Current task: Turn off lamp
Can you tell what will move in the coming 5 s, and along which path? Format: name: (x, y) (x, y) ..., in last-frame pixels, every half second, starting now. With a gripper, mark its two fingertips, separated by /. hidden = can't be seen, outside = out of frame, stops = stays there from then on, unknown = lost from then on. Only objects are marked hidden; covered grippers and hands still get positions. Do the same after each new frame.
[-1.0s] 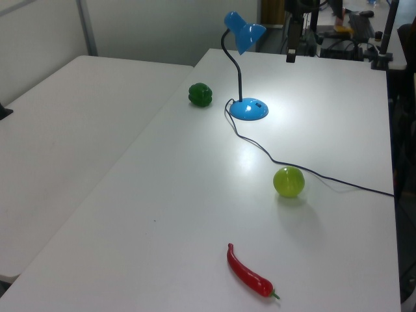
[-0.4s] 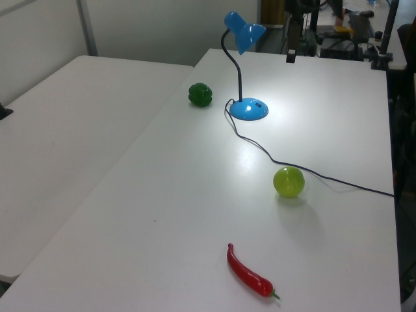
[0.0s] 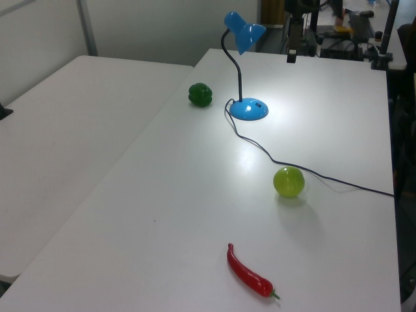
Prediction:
gripper: (292, 51)/(291, 62) (291, 57)/(291, 65) (291, 66)/(291, 67) (295, 74)/(295, 74) (299, 90)/(299, 90) (293, 101)/(293, 102) (279, 107)/(279, 107) (269, 108)/(269, 108) (264, 104)/(264, 104) (259, 103)/(259, 103) (259, 104)/(259, 104)

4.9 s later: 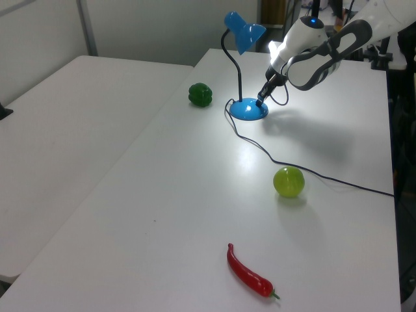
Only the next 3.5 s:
gripper: (259, 104)/(259, 104) (259, 105)/(259, 105) (264, 108)/(264, 108) (284, 108)/(283, 111) (305, 80)/(302, 89) (306, 44)/(295, 48) (300, 39)/(283, 44) (296, 42)/(290, 52)

